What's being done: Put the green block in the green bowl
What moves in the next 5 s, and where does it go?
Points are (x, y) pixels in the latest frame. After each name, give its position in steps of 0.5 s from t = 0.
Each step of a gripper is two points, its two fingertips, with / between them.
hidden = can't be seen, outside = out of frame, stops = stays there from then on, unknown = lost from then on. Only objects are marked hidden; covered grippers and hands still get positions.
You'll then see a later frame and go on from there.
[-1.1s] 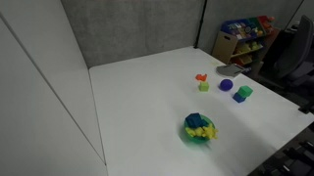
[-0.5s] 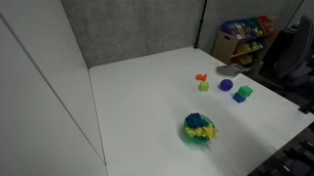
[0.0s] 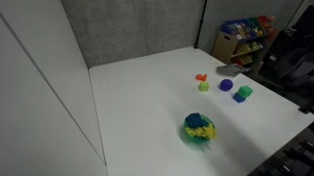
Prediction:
green block: (245, 91) (245, 91) (245, 91) (245, 91) (245, 91) (245, 91) (245, 91) (243, 91) (236, 87) (225, 87) (217, 97)
gripper: (291, 65)/(270, 67) (269, 64)/(251, 67) (263, 67)/(247, 71) (255, 74)/(240, 76) (254, 75)/(240, 77) (252, 81)/(239, 83) (252, 88)/(239, 90) (246, 90)/(238, 92) (238, 84)/(231, 85) (226, 86)/(219, 88) (214, 95)/(208, 98)

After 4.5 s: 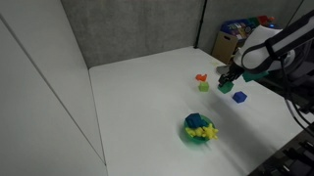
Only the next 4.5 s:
green block: (226, 87) (217, 96) (209, 106) (203, 113) (203, 116) (204, 119) stops
gripper: (227, 85)/(220, 87) (215, 94)/(208, 97) (206, 103)/(198, 106) (205, 109)/(198, 112) (207, 112)/(199, 116) (208, 114)/(198, 119) (211, 110)/(197, 115) (215, 89)/(202, 92) (226, 67)/(212, 70) (248, 51)/(233, 53)

